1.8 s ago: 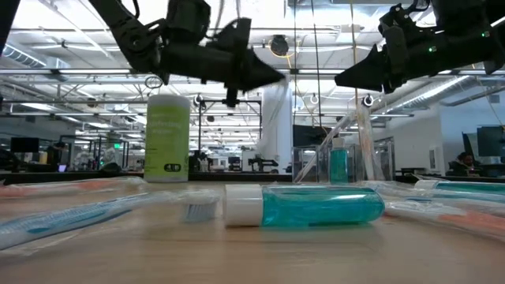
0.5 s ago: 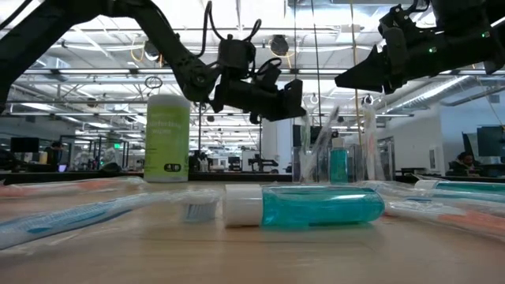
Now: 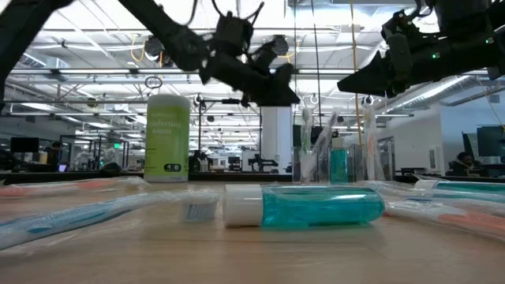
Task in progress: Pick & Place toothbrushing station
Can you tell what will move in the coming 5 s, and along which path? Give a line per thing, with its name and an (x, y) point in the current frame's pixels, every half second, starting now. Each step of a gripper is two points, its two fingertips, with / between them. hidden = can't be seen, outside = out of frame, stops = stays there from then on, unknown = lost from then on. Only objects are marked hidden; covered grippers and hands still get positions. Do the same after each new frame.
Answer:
wrapped orange toothbrush: hidden hidden hidden hidden hidden hidden hidden (464, 145) (404, 112) (343, 79) (333, 92)
robot's left gripper: (290, 102)/(298, 99) (227, 72)/(232, 69) (195, 80)/(199, 76) (190, 83)/(193, 80) (195, 76)/(198, 73) (195, 76)/(198, 73) (196, 76)/(198, 73) (196, 75)/(199, 72) (201, 66)/(204, 63) stops
robot's right gripper: (338, 84)/(340, 87) (338, 80)/(339, 84) (296, 77)/(297, 79) (349, 102)/(352, 106) outside outside outside outside (391, 121)/(390, 121) (343, 63)/(343, 63) (350, 61)/(350, 61)

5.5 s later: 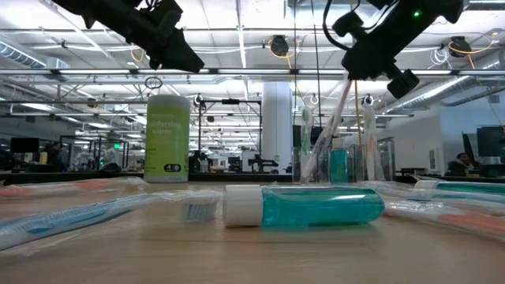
wrapped orange toothbrush: (336, 117) (345, 116) (353, 113) (361, 109) (362, 129) (363, 134) (365, 138) stops
robot's left gripper: (200, 71)/(204, 66) (200, 71)/(204, 66) (200, 70)/(204, 65) (200, 70)/(204, 65) (200, 70)/(204, 65) (200, 71)/(204, 66) (197, 76)/(201, 71) (179, 96)/(181, 89) (152, 108)/(155, 99) (125, 120)/(130, 111) (114, 159)/(123, 156)
robot's right gripper: (351, 77)/(351, 77) (347, 87)/(347, 87) (363, 70)/(363, 70) (364, 81)/(364, 81) (360, 104)/(360, 104) (358, 109)/(356, 106) (363, 98)/(362, 88) (344, 93)/(345, 89) (327, 68)/(327, 71) (309, 51)/(308, 60) (304, 82)/(303, 86)

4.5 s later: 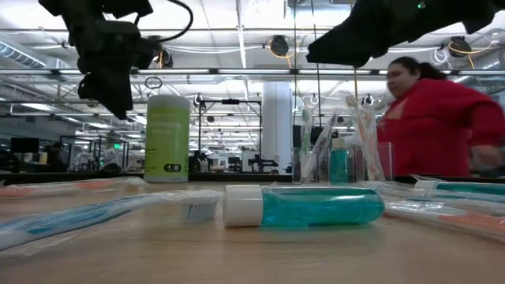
wrapped orange toothbrush: (71, 187) (70, 187) (70, 188) (142, 141) (232, 83) (288, 79) (309, 117) (305, 138) stops
robot's left gripper: (125, 120)/(130, 111) (114, 159)/(123, 156) (117, 189)/(126, 188) (155, 176)/(155, 176) (267, 39)/(268, 37) (286, 36)/(287, 35) (309, 82)/(310, 81) (309, 117)/(310, 116) (296, 116)/(303, 113) (244, 81)/(249, 75) (220, 50)/(224, 44)
robot's right gripper: (309, 51)/(308, 60) (304, 82)/(303, 86) (304, 82)/(303, 86) (304, 82)/(303, 86) (311, 95)/(310, 97) (359, 116)/(355, 119) (370, 138)/(365, 140) (373, 142)/(368, 146) (367, 134)/(362, 138) (334, 87)/(331, 95) (318, 57)/(318, 65)

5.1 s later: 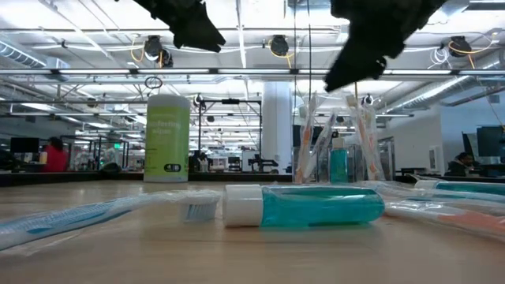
wrapped green toothbrush: hidden hidden hidden (485, 183) (428, 114) (370, 85) (366, 112) (369, 129) (371, 133) stops
robot's left gripper: (220, 51)/(224, 45) (221, 57)/(224, 52) (221, 57)/(224, 52) (221, 57)/(224, 51) (221, 56)/(225, 51) (222, 54)/(226, 48) (223, 52)/(226, 45) (222, 54)/(225, 47) (222, 55)/(225, 48) (209, 68)/(212, 62) (178, 84)/(179, 77)
robot's right gripper: (327, 79)/(328, 87) outside outside (503, 187)/(503, 187) (395, 82)/(395, 82) (365, 50)/(365, 50) (365, 85)/(365, 85) (368, 107)/(368, 107) (366, 110)/(368, 110) (374, 76)/(380, 76) (359, 15)/(363, 20)

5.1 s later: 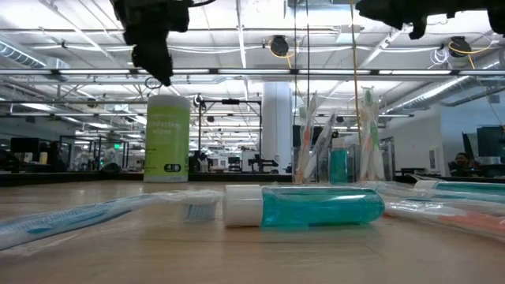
wrapped blue toothbrush: (99, 215) (99, 215) (99, 215) (99, 215) (99, 215) (90, 214) (89, 207) (97, 197) (104, 189) (106, 189) (118, 188)
robot's left gripper: (169, 85)/(170, 76) (130, 103)/(129, 92) (168, 88)/(171, 69) (186, 114)/(187, 94) (193, 151)/(194, 125) (150, 218)/(146, 204) (131, 212)/(126, 212) (157, 170)/(157, 178) (144, 161)/(147, 166) (116, 173)/(127, 180) (137, 184)/(148, 188)
robot's right gripper: (357, 8)/(360, 13) (351, 23)/(355, 26) (351, 24)/(356, 27) (338, 28)/(342, 32) (318, 36)/(320, 41) (320, 26)/(322, 32) (322, 17)/(323, 24) (327, 0)/(328, 7) outside stops

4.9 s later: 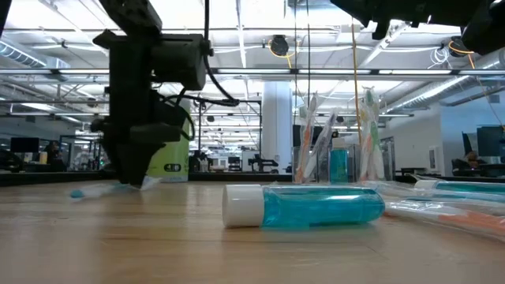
wrapped blue toothbrush: (113, 189) (141, 185) (189, 162) (278, 97) (306, 88) (311, 135) (314, 139) stops
robot's left gripper: (127, 182)/(138, 188) (149, 188)/(153, 190) (219, 160)/(219, 160) (287, 46)/(287, 46) (299, 62)/(299, 62) (311, 111)/(311, 111) (316, 121)/(317, 121) (314, 125)/(317, 124) (272, 102)/(277, 99) (223, 72)/(224, 67) (214, 88)/(214, 84)
robot's right gripper: outside outside (329, 38)/(334, 41) (336, 94)/(340, 98) (377, 131)/(380, 137) (380, 132)/(382, 137) (382, 131)/(383, 137) (381, 131)/(383, 136) (380, 131)/(382, 136) (365, 135)/(368, 139) (332, 89)/(333, 97)

